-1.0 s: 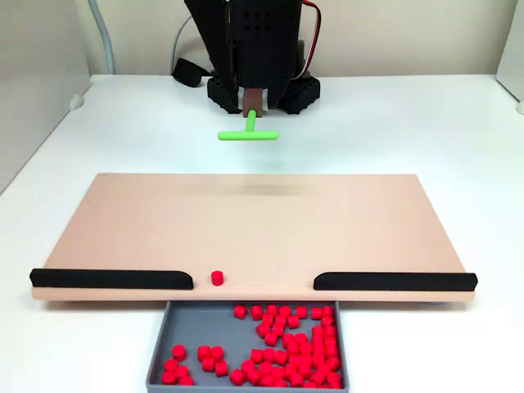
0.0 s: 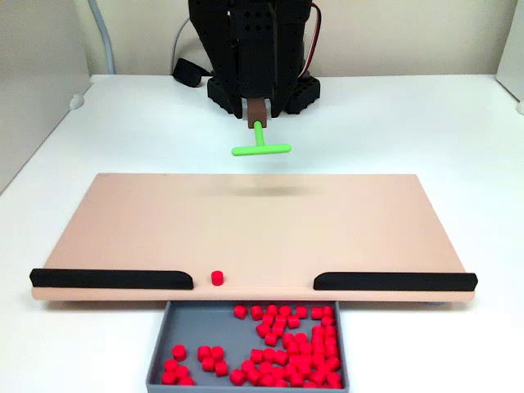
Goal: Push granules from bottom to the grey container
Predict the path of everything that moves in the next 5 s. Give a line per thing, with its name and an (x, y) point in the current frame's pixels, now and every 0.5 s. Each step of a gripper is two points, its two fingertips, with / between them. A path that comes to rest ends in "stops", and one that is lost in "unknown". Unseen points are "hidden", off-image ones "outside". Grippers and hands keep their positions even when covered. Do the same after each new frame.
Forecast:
green T-shaped pusher with brown handle: (259, 130) (256, 130) (255, 131) (254, 138) (245, 146) (239, 184) (238, 208) (237, 224) (235, 236) (234, 248) (239, 258)
red cylindrical granule: (217, 278) (217, 278) (217, 278) (217, 278) (217, 278) (217, 278) (217, 278) (217, 280) (216, 283) (216, 294) (217, 341)
black robot gripper: (239, 117)/(274, 116) (236, 117)/(272, 116) (236, 118)/(271, 117) (235, 125)/(270, 123) (227, 135)/(263, 134) (222, 170)/(258, 170) (221, 192)/(257, 192) (220, 207)/(256, 207) (217, 218)/(254, 218) (216, 229)/(254, 229) (222, 238)/(260, 238)

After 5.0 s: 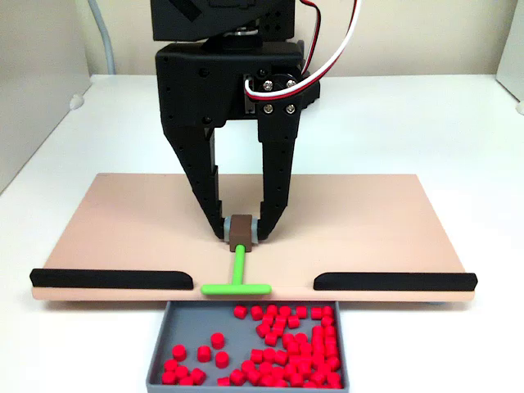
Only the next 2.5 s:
green T-shaped pusher with brown handle: (239, 258) (250, 263) (252, 241) (246, 166) (249, 122) (256, 103)
black robot gripper: (222, 238)/(260, 238) (232, 243)/(271, 243) (233, 222)/(274, 222) (227, 153)/(269, 153) (232, 113)/(270, 114) (238, 96)/(275, 97)

